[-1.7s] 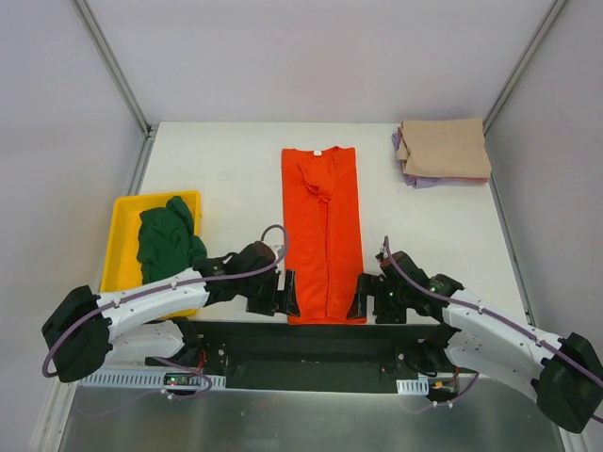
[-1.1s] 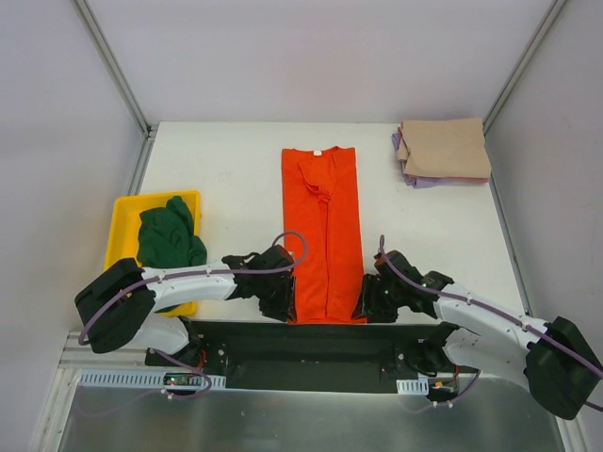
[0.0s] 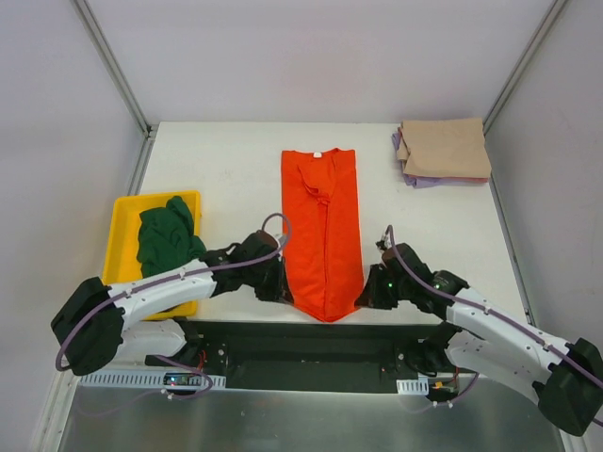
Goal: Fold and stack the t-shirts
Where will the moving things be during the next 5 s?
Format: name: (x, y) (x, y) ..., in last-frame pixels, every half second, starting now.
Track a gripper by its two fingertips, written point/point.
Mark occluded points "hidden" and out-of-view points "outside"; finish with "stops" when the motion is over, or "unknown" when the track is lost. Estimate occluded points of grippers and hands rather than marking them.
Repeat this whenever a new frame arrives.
orange t-shirt: (321, 233) (320, 211) (320, 203) (320, 202) (320, 202) (320, 202) (320, 202) (320, 202) (318, 226) (315, 255) (317, 269)
robot's left gripper: (293, 300)/(293, 300) (295, 238)/(295, 238) (292, 206)/(293, 206) (290, 207)/(290, 207) (276, 209)/(302, 199) (263, 245)/(291, 236) (281, 256)/(290, 253) (288, 255)/(288, 255) (277, 267)/(278, 267) (262, 270)/(262, 269) (268, 244)/(269, 244)
robot's right gripper: (357, 304)/(357, 304) (352, 239)/(352, 239) (355, 206)/(355, 206) (351, 202)/(351, 202) (337, 193)/(363, 198) (348, 234)/(374, 240) (348, 241)/(372, 254) (354, 244)/(362, 250) (355, 263)/(355, 263) (355, 289)/(355, 289) (366, 266)/(366, 266)

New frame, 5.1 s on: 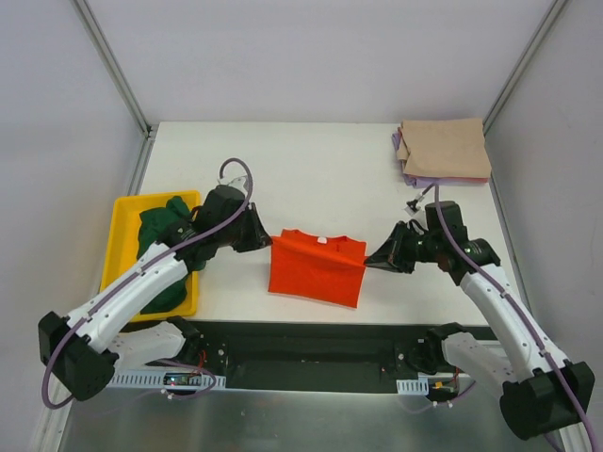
orange t-shirt: (318, 268) (320, 264) (321, 260) (322, 261) (323, 257) (321, 258) (321, 258) (317, 258) (302, 256) (344, 209) (397, 152)
robot's left gripper: (270, 240)/(270, 240) (281, 227)/(281, 227) (275, 227)/(294, 223) (287, 221)/(314, 214) (297, 230)/(323, 221) (277, 234)/(304, 226) (239, 262)/(268, 254) (236, 270)/(266, 262) (235, 270)/(265, 262) (223, 263)/(254, 253) (214, 254)/(245, 242)
robot's right gripper: (366, 263)/(366, 263) (368, 245)/(368, 245) (362, 240)/(375, 250) (347, 234)/(369, 246) (343, 233)/(366, 244) (354, 223)/(382, 228) (362, 247)/(391, 251) (344, 260)/(365, 260) (331, 254)/(331, 254) (369, 192)/(369, 192) (410, 140)/(410, 140)

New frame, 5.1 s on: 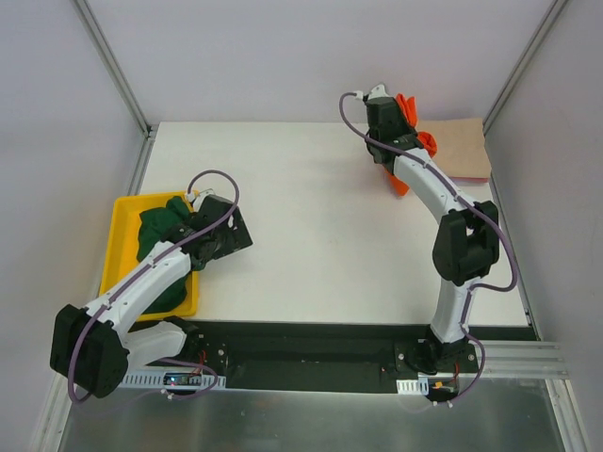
orange t-shirt: (404, 144) (426, 110) (435, 137) (418, 132) (399, 127) (398, 126) (422, 127) (411, 116) (412, 122) (428, 128) (436, 129)
robot's left gripper: (214, 253)/(246, 241) (215, 251)/(247, 239) (218, 252)/(249, 241) (220, 253)/(251, 242) (219, 251)/(250, 239) (219, 252)/(250, 240) (221, 254)/(252, 243) (222, 253)/(253, 241) stops
robot's right gripper: (414, 131)/(414, 131) (446, 92)/(446, 92) (452, 130)/(452, 130) (432, 120)/(432, 120) (411, 103)/(411, 103) (417, 108)/(417, 108) (439, 107)/(439, 107) (422, 94)/(422, 94) (425, 102)/(425, 102) (453, 115)/(453, 115) (463, 115)/(463, 115)

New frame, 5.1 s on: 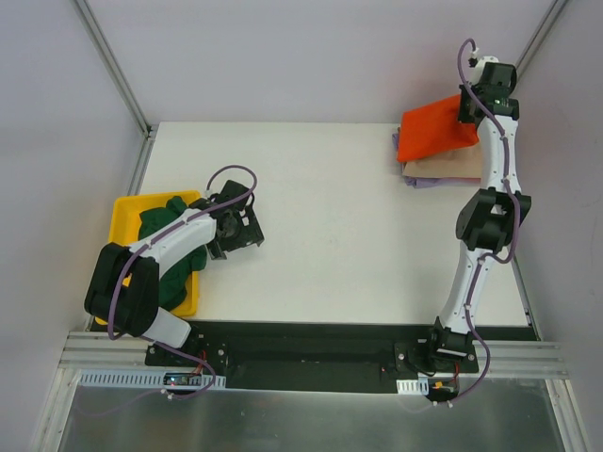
orange t-shirt: (437, 129) (439, 136) (438, 138) (438, 139) (438, 141) (439, 142) stops
robot's left gripper: (226, 255)/(257, 244) (227, 255)/(258, 243) (227, 249)/(258, 237) (226, 255)/(256, 243) (227, 255)/(257, 244) (225, 257)/(255, 245) (224, 258)/(255, 246) (224, 256)/(255, 244) (224, 257)/(255, 245) (222, 249)/(252, 237) (209, 248)/(239, 235)
robot's right gripper: (465, 116)/(465, 116) (461, 123)/(493, 123) (437, 94)/(468, 96) (429, 139)/(453, 145) (426, 135)/(452, 134) (420, 152)/(447, 148) (417, 173)/(445, 167) (408, 129)/(434, 129) (387, 161)/(406, 169) (398, 159)/(422, 164) (421, 236)/(450, 246)

